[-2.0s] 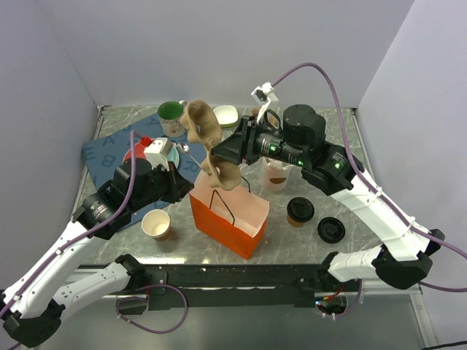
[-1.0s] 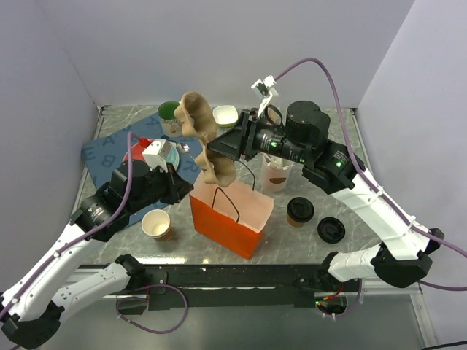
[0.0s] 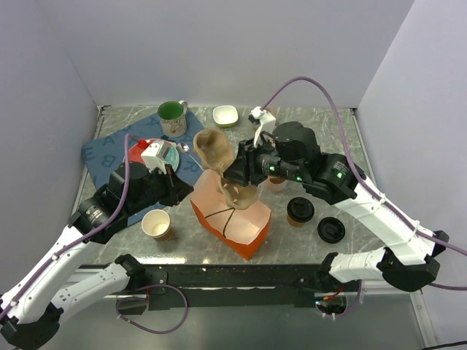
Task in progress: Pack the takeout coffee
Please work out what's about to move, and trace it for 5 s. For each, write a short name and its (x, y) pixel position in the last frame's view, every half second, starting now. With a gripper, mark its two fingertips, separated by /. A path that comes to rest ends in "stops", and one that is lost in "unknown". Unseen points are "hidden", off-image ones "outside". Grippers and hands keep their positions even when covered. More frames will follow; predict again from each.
orange paper bag: (230, 214) (233, 220) (236, 222) (240, 218) (241, 214) (241, 214) (240, 215) (237, 215) (237, 214) (230, 206) (226, 205)
cardboard cup carrier: (225, 169) (229, 182) (231, 195) (237, 200) (239, 205) (236, 210) (234, 214) (232, 215) (232, 214) (229, 212) (228, 213)
robot's left gripper: (192, 187)/(192, 187) (195, 188)/(195, 188) (199, 186)/(199, 186) (201, 186)/(201, 186) (202, 185)/(202, 185) (201, 185)/(201, 185) (201, 187)/(201, 187) (200, 182)/(201, 182) (199, 165)/(215, 168) (215, 166)/(216, 166) (198, 174)/(208, 174)
robot's right gripper: (224, 173)/(232, 169) (229, 185)/(237, 181) (228, 200)/(235, 196) (235, 204)/(243, 200) (234, 204)/(241, 200) (232, 207)/(237, 203) (221, 218)/(228, 215) (209, 192)/(222, 185) (227, 172)/(242, 165) (255, 167)/(271, 160) (259, 186)/(276, 181)

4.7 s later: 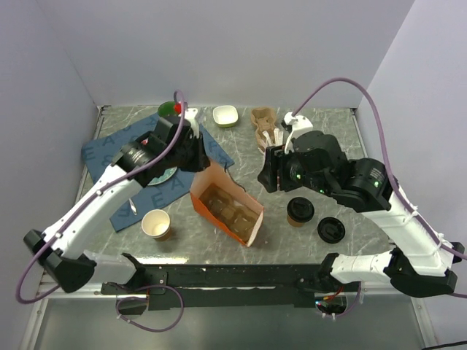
orange paper bag: (226, 203) (225, 208) (225, 207) (230, 212) (233, 216) (233, 216) (231, 203) (225, 191) (222, 191) (227, 193) (226, 190)
cardboard cup carrier: (228, 211) (228, 215) (228, 215) (229, 219) (231, 223) (231, 223) (229, 215) (225, 202) (223, 192) stops
robot's left gripper: (207, 163)/(209, 164) (191, 175)/(205, 176) (191, 182)/(195, 182) (201, 174)/(201, 174) (195, 184)/(206, 183) (200, 176)/(207, 177) (211, 167)/(211, 167) (191, 161)/(207, 162) (168, 151)/(192, 149) (167, 161)/(189, 160) (175, 183)/(191, 182)
robot's right gripper: (259, 176)/(277, 171) (259, 193)/(277, 190) (258, 208)/(271, 206) (261, 186)/(261, 186) (262, 200)/(270, 200) (263, 198)/(275, 198) (270, 201)/(271, 201) (261, 179)/(261, 179) (265, 171)/(265, 171) (258, 171)/(258, 171) (257, 171)/(257, 171)

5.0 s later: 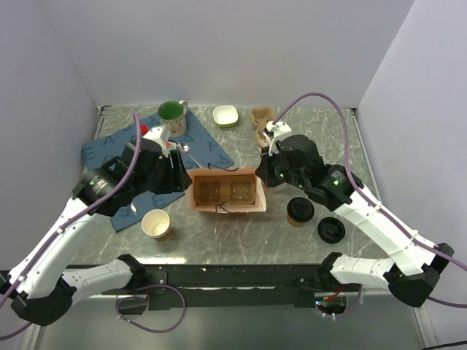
brown coffee cup with black lid: (300, 211) (300, 211) (300, 211) (300, 211) (300, 211) (300, 211) (300, 211) (301, 210) (300, 194) (285, 171) (263, 183)
robot's left gripper: (175, 182)/(191, 180) (181, 181)/(191, 180) (186, 177)/(186, 177) (187, 172)/(187, 172) (187, 179)/(187, 179) (186, 180)/(186, 180) (186, 180)/(186, 180) (187, 181)/(187, 181) (188, 181)/(188, 181) (191, 180)/(191, 180) (196, 180)/(196, 180)
robot's right gripper: (257, 171)/(257, 171) (257, 172)/(257, 172) (258, 178)/(263, 176) (290, 171)/(310, 173) (293, 194)/(316, 201) (292, 205)/(313, 210) (291, 206)/(312, 209) (292, 205)/(311, 208) (297, 194)/(317, 194) (290, 176)/(308, 163) (263, 193)/(275, 172)

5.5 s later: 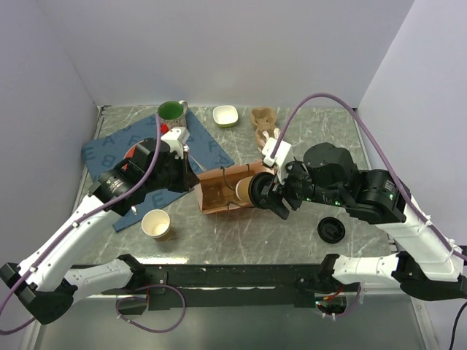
orange paper bag: (233, 187) (234, 187) (235, 187) (236, 193) (238, 196) (241, 195) (242, 197) (242, 199) (242, 202) stops
brown coffee cup with black lid: (255, 190) (263, 189) (268, 188) (258, 187) hidden hidden hidden hidden hidden hidden hidden
robot's left gripper: (198, 180)/(198, 180) (200, 181)/(200, 181) (200, 181)/(200, 181) (204, 181)/(204, 181) (205, 184)/(205, 184) (208, 186)/(208, 186) (208, 188)/(208, 188) (210, 191)/(210, 191) (207, 195)/(207, 195) stops
robot's right gripper: (261, 201)/(272, 178) (269, 201)/(283, 180) (272, 199)/(287, 179) (257, 199)/(268, 177) (256, 212)/(262, 190) (251, 204)/(256, 181) (249, 204)/(251, 181) (249, 203)/(247, 181) (252, 206)/(248, 185) stops

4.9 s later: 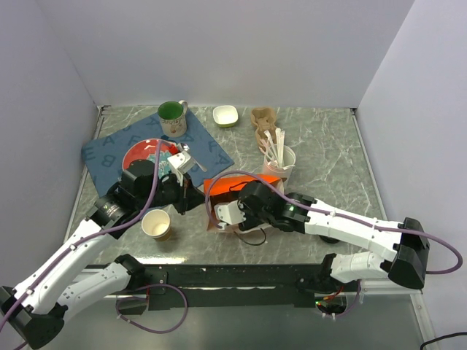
orange paper bag: (243, 204) (235, 198) (233, 203) stops
robot's left gripper: (208, 198)/(208, 198) (204, 196)/(204, 196) (198, 203)/(198, 203) (198, 205)/(198, 205) (197, 207)/(197, 207) (197, 206)/(197, 206) (198, 206)/(198, 206) (198, 205)/(198, 205) stops
robot's right gripper: (254, 207)/(250, 188) (248, 199)/(243, 178) (244, 210)/(238, 190) (242, 212)/(237, 193) (241, 213)/(237, 193) (244, 208)/(241, 189) (243, 209)/(240, 190) (243, 207)/(240, 187) stops

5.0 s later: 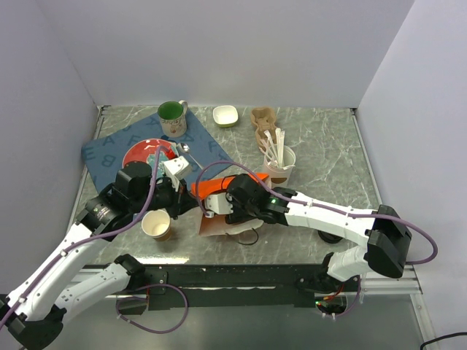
orange paper bag: (231, 204) (232, 204) (232, 203) (233, 202) (234, 201) (234, 202) (234, 202) (234, 200) (234, 198) (231, 195) (231, 195)
robot's right gripper: (242, 206)/(240, 186) (243, 206)/(241, 184) (246, 208)/(244, 184) (248, 209)/(247, 184) (248, 203)/(247, 188) (247, 195)/(247, 193) (245, 195)/(245, 195) (245, 193)/(245, 190) (242, 193)/(242, 182) (241, 194)/(239, 182) (238, 196)/(236, 181)

